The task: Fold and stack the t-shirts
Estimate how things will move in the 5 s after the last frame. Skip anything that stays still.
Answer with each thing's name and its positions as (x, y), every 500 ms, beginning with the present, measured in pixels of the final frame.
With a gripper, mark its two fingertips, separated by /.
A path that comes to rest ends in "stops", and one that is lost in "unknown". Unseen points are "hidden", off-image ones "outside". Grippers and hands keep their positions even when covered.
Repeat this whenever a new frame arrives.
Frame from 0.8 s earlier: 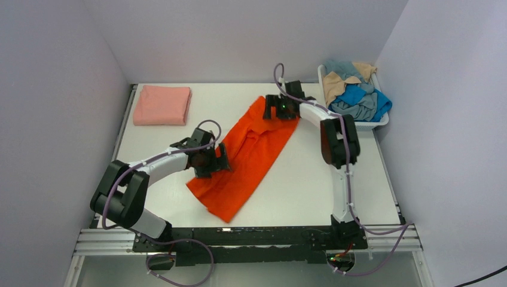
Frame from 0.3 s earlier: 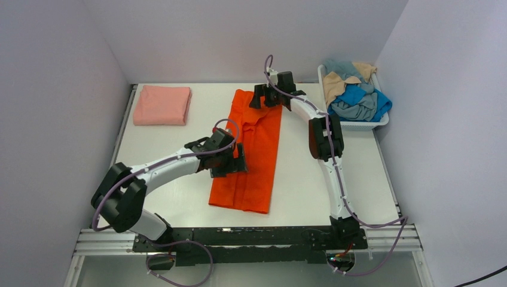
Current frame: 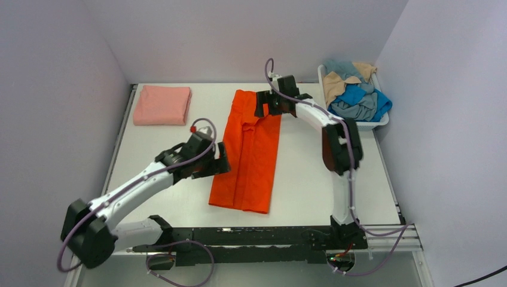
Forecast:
orange t-shirt: (249, 152) (249, 152) (249, 152) (250, 141) (250, 128) (249, 123) (250, 121) (250, 121) (250, 121) (249, 124) (244, 138)
robot's left gripper: (208, 173)/(229, 169) (198, 209)/(215, 205) (212, 199)/(220, 197) (219, 195)/(219, 195) (227, 145)/(227, 145) (227, 124)/(227, 124) (228, 119)/(234, 117) (211, 125)/(229, 119) (213, 145)/(225, 141) (221, 142)/(221, 142) (210, 162)/(210, 162)
robot's right gripper: (254, 115)/(271, 112) (250, 216)/(260, 198) (255, 219)/(262, 206) (260, 206)/(260, 206) (261, 157)/(262, 157) (269, 135)/(269, 135) (266, 128)/(271, 124) (265, 131)/(284, 121) (260, 158)/(268, 149) (264, 155)/(265, 154) (258, 174)/(258, 174)

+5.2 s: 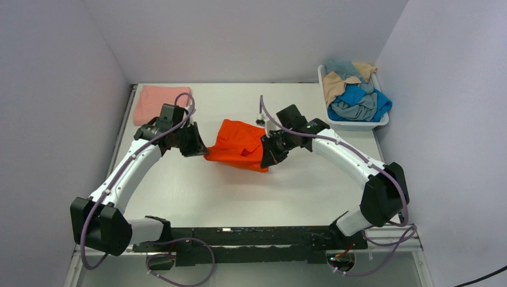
orange t-shirt: (240, 146) (241, 141) (242, 138) (242, 136) (243, 136) (241, 136) (220, 129) (202, 111) (187, 98) (177, 95) (164, 102)
robot's left gripper: (208, 152)/(208, 152) (220, 117)/(220, 117) (218, 117)/(224, 114) (209, 121)/(227, 117) (216, 131)/(230, 130) (230, 135)/(230, 135) (198, 121)/(198, 121) (181, 96)/(181, 96) (168, 79)/(168, 79) (153, 78)/(153, 78) (130, 86)/(152, 85)
robot's right gripper: (262, 166)/(262, 166) (268, 131)/(269, 131) (265, 125)/(275, 122) (264, 120)/(281, 120) (265, 128)/(282, 130) (284, 120)/(303, 123) (291, 120)/(311, 122) (297, 119)/(318, 121) (300, 120)/(321, 120) (300, 120)/(322, 120) (304, 120)/(326, 122)

